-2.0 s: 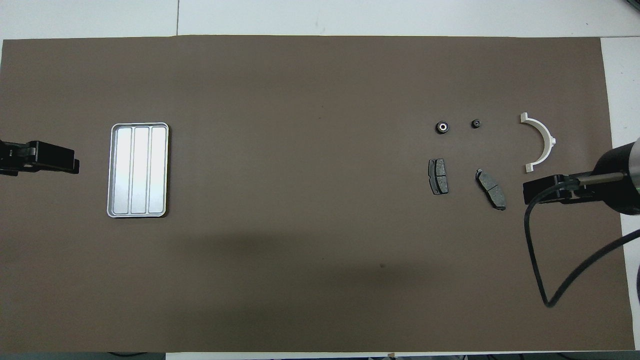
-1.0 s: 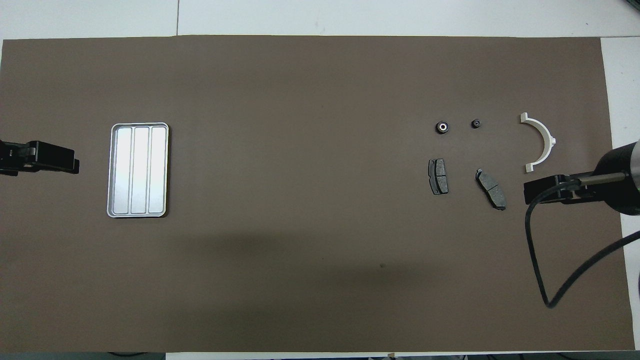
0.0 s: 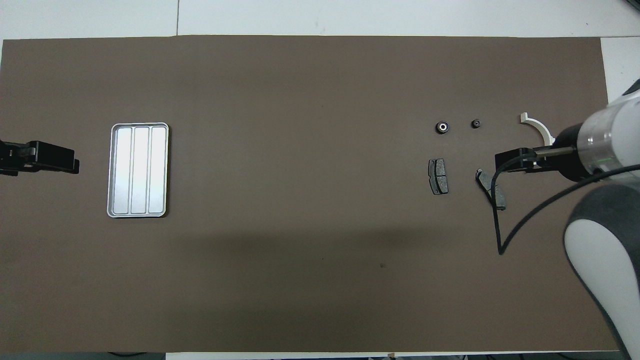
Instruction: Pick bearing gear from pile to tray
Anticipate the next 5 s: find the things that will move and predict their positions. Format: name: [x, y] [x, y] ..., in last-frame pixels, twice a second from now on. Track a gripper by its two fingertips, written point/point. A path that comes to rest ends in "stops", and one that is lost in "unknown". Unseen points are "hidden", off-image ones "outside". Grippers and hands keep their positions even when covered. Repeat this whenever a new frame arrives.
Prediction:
robot's left gripper: [72, 166]/[14, 169] [68, 166]/[10, 170] [68, 167]/[11, 171] [73, 173]/[16, 176] [73, 173]/[16, 177] [72, 161]/[16, 165] [57, 147]/[1, 153] [69, 142]/[16, 148] [71, 141]/[20, 147] [90, 143]/[42, 148] [94, 142]/[47, 147]
robot's right gripper: [524, 148]/[478, 150] [486, 134]/[449, 134] [475, 132]/[440, 127] [460, 134]/[430, 128] [454, 129]/[432, 125] [449, 128]/[436, 125] [455, 126]/[442, 124] [369, 147]/[356, 140] [301, 183]/[290, 174] [300, 195]/[290, 187] [301, 196]/[291, 187]

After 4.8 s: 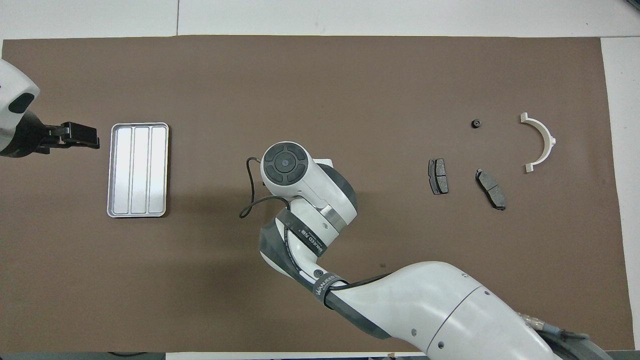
robot's left gripper: [93, 142]/[45, 147] [103, 142]/[55, 146] [221, 149]/[177, 156] [279, 151]/[241, 159] [306, 163]/[271, 173] [310, 179]/[276, 189] [306, 188]/[273, 197] [303, 193]/[278, 201] [293, 193]/[282, 196] [181, 134]/[168, 137] [62, 146]/[46, 148]
robot's right gripper: [300, 195]/[290, 188] [325, 185]/[301, 165] [428, 135]/[394, 116] [503, 125]/[468, 110] [493, 129]/[461, 117] [491, 127]/[466, 118] [487, 126]/[471, 120] [485, 125]/[474, 121] [484, 127]/[473, 123] [484, 126]/[473, 122] [437, 127]/[424, 122]

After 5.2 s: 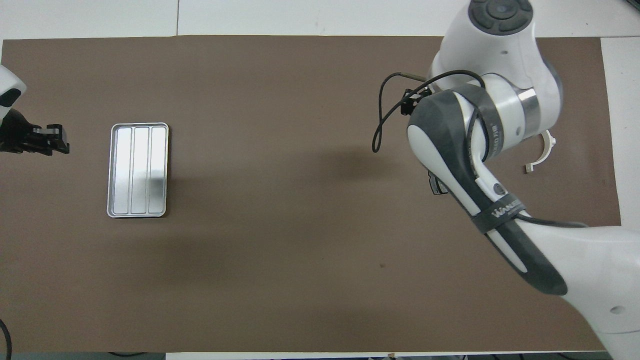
robot's left gripper: [75, 155]/[61, 157] [114, 180]/[100, 182] [124, 185]/[111, 187] [133, 185]/[120, 187] [143, 187]/[132, 189] [145, 191]/[132, 193] [171, 174]/[135, 180] [254, 152]/[217, 159] [278, 152]/[244, 160] [287, 163]/[254, 171] [287, 168]/[254, 176]
robot's right gripper: [398, 136]/[385, 130] [305, 168]/[295, 160] [284, 176]/[276, 168] [286, 180]/[278, 172] [294, 183]/[276, 167] [324, 164]/[297, 140] [395, 125]/[360, 108] [448, 109]/[409, 102] [503, 95]/[462, 98] [532, 89]/[489, 97] [593, 123]/[538, 131]

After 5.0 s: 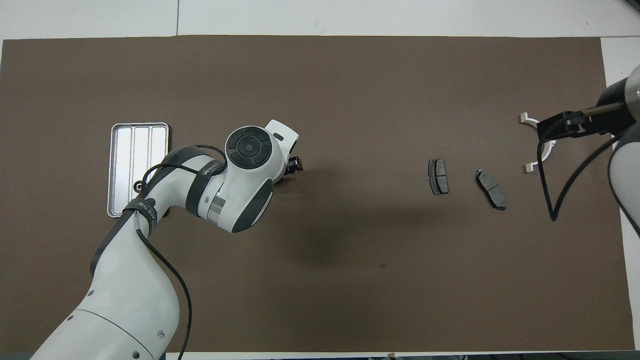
robot's left gripper: [287, 169]/[254, 177] [290, 174]/[258, 182] [280, 176]/[268, 179] [216, 151]/[207, 153] [95, 143]/[84, 145] [124, 149]/[115, 150] [137, 150]/[129, 151] [142, 153]/[134, 154] [146, 152]/[118, 155] [61, 93]/[12, 101] [21, 109]/outside
robot's right gripper: [597, 126]/[541, 134] [605, 168]/[544, 173] [595, 181]/[535, 182] [587, 175]/[528, 174] [584, 172]/[526, 172] [584, 172]/[526, 171] [586, 171]/[527, 170] [590, 171]/[532, 170] stops

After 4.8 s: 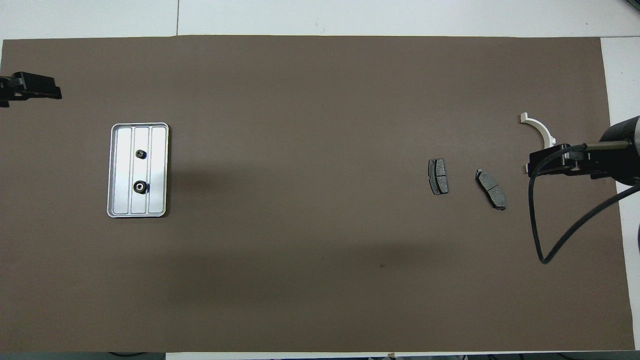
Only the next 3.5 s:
robot's left gripper: [13, 102]/outside [36, 119]/outside [21, 117]/outside [29, 144]/outside [49, 155]/outside [51, 160]/outside [57, 161]/[2, 167] [64, 162]/[9, 165]

